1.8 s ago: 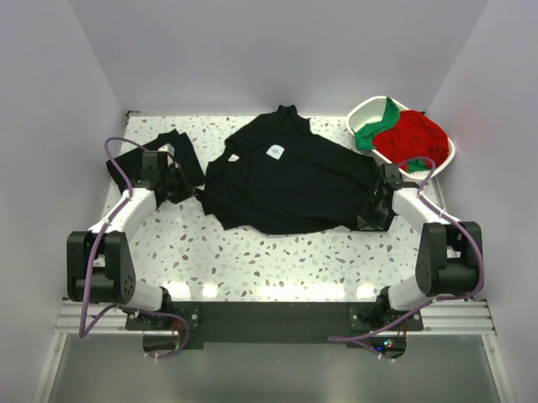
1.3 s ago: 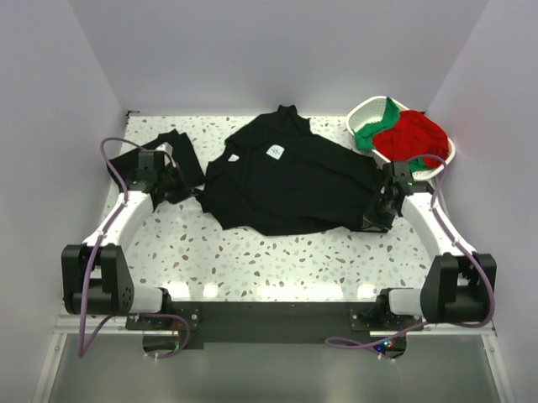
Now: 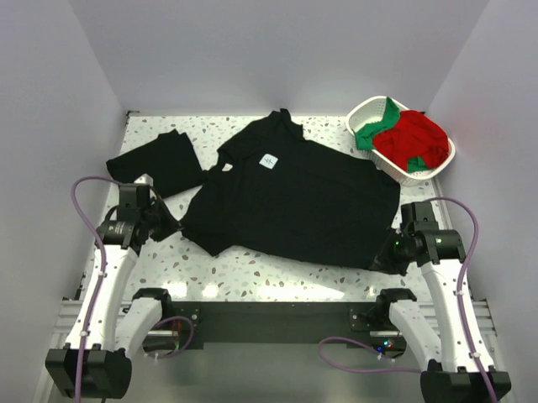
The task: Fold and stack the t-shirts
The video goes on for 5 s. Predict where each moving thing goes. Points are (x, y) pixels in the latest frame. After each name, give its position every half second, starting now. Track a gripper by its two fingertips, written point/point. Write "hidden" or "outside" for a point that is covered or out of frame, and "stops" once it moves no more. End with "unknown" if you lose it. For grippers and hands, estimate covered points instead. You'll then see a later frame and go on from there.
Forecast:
black t-shirt with white labels: (293, 198) (296, 200) (299, 194) (301, 191) (303, 188) (304, 185) stops
robot's left gripper: (181, 226)/(181, 226) (202, 209)/(202, 209) (212, 179)/(212, 179) (224, 167)/(224, 167) (238, 162)/(238, 162) (242, 154)/(242, 154) (236, 151)/(237, 151) (215, 152)/(235, 147) (192, 197)/(211, 190) (194, 200)/(212, 193) (196, 208)/(213, 202)
robot's right gripper: (371, 267)/(371, 267) (368, 271)/(368, 271) (372, 260)/(372, 260) (377, 244)/(377, 244) (377, 238)/(377, 238) (380, 235)/(380, 235) (386, 234)/(386, 234) (381, 214)/(400, 228) (373, 249)/(388, 261) (376, 251)/(386, 259) (382, 256)/(383, 257)

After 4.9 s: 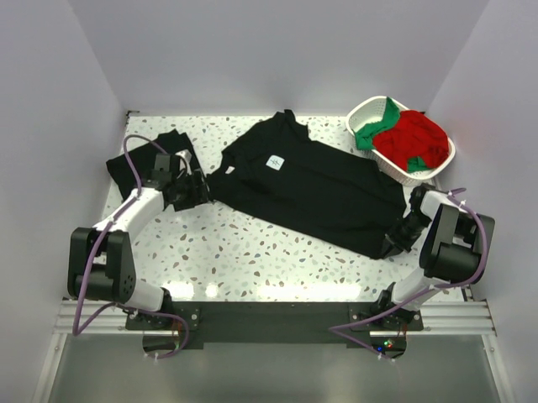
black t-shirt with white labels: (308, 186) (308, 186) (308, 186) (308, 186) (307, 186) (304, 192) (299, 205) stops
robot's left gripper: (195, 206)/(212, 200) (202, 210)/(218, 205) (206, 201)/(219, 196) (209, 196)/(218, 193) (214, 194)/(214, 194) (199, 202)/(199, 202) (181, 227)/(196, 221) (201, 223)/(218, 217) (217, 209)/(233, 204) (207, 219)/(221, 212) (206, 233)/(220, 225)
robot's right gripper: (382, 256)/(383, 257) (382, 257)/(383, 257) (382, 256)/(383, 257) (383, 256)/(384, 257) (385, 255)/(386, 256) (388, 255)/(389, 256) (383, 258)/(397, 270) (370, 238)/(387, 252) (340, 234)/(358, 244) (272, 207)/(284, 209) (239, 215)/(248, 216)

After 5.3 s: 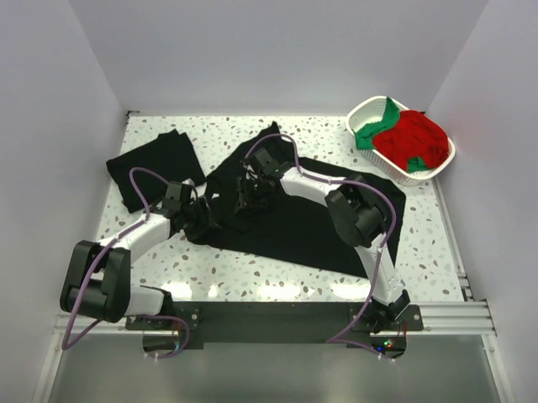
black t-shirt with white labels: (298, 208) (298, 208) (298, 208) (298, 208) (298, 208) (297, 209) (296, 209) (295, 210) (292, 212) (284, 222) (281, 233)
robot's left gripper: (206, 233)/(219, 225) (206, 233)/(220, 225) (206, 232)/(220, 225) (206, 233)/(219, 225) (205, 233)/(219, 225) (202, 231)/(217, 223) (221, 198)/(238, 191) (238, 196)/(253, 191) (230, 213)/(246, 206) (221, 236)/(236, 227) (214, 249)/(230, 240)
robot's right gripper: (234, 213)/(243, 214) (237, 215)/(237, 215) (243, 212)/(243, 212) (256, 211)/(256, 211) (265, 215)/(265, 215) (267, 210)/(274, 211) (322, 205)/(342, 213) (335, 237)/(356, 248) (335, 238)/(357, 248) (336, 240)/(357, 251) (340, 262)/(362, 275)

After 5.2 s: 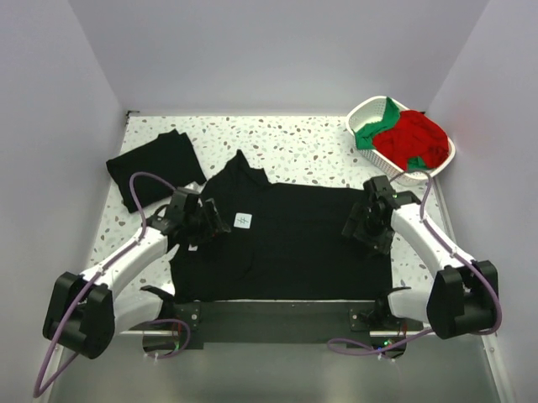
robot's left gripper: (211, 237)/(229, 228) (213, 216)/(231, 208) (214, 208)/(233, 200) (215, 203)/(234, 196) (217, 197)/(236, 190) (221, 190)/(241, 183) (225, 162)/(243, 157) (229, 156)/(242, 152) (232, 156)/(244, 151) (238, 153)/(243, 152) (240, 153)/(242, 153)
robot's right gripper: (344, 243)/(368, 255) (367, 203)/(385, 212) (374, 196)/(388, 204) (374, 200)/(386, 207) (372, 199)/(381, 205) (370, 200)/(376, 203) (373, 199)/(376, 201) stops

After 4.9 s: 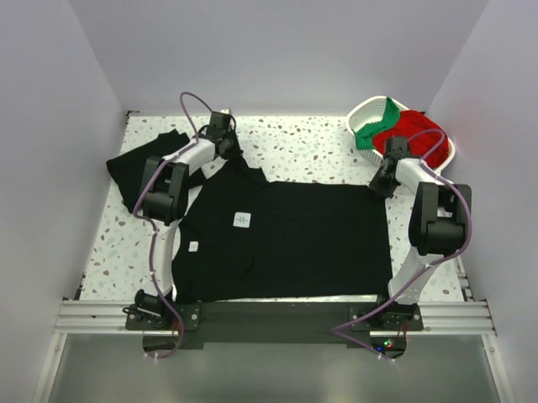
black t-shirt with white labels: (279, 235) (279, 235) (279, 235) (279, 234) (279, 233) (279, 232) (279, 232) (279, 232) (279, 232) (279, 232) (283, 213)
robot's left gripper: (240, 153)/(242, 153) (240, 153)/(242, 153) (240, 149)/(240, 149) (238, 144)/(238, 144) (236, 143)/(236, 143) (239, 139)/(239, 139) (238, 142)/(238, 142) (238, 143)/(238, 143) (238, 145)/(238, 145) (239, 145)/(239, 145) (242, 117)/(243, 117)
robot's right gripper: (372, 195)/(375, 197) (370, 196)/(373, 198) (372, 192)/(372, 192) (374, 193)/(374, 193) (389, 185)/(389, 185) (382, 182)/(385, 184) (371, 185)/(380, 189) (369, 192)/(377, 194) (373, 194)/(375, 195) (377, 188)/(377, 188) (384, 177)/(384, 177)

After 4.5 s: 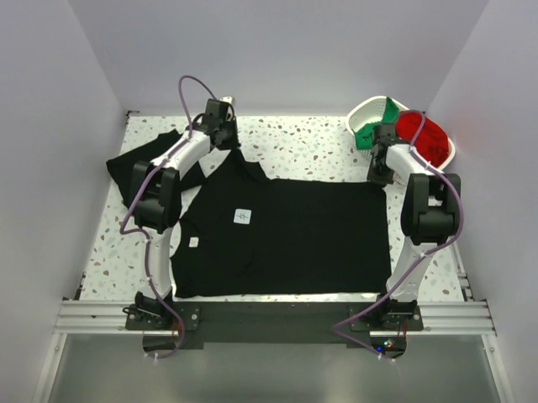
black t-shirt with white labels: (279, 232) (283, 213) (283, 216) (282, 226) (282, 230) stops
robot's left gripper: (239, 144)/(239, 144) (243, 117)/(243, 116) (233, 151)/(233, 151) (219, 177)/(219, 177) (213, 208)/(213, 208) (214, 230)/(215, 230) (206, 237)/(221, 233) (208, 236)/(220, 232) (204, 242)/(217, 238) (204, 245)/(216, 241) (205, 247)/(216, 243)
robot's right gripper: (377, 187)/(377, 187) (385, 177)/(385, 177) (388, 185)/(388, 185) (392, 201)/(392, 201) (392, 217)/(392, 217) (393, 225)/(393, 225) (381, 219)/(397, 222) (298, 219)/(311, 221) (256, 245)/(265, 245) (256, 248)/(263, 249) (258, 249)/(259, 249)

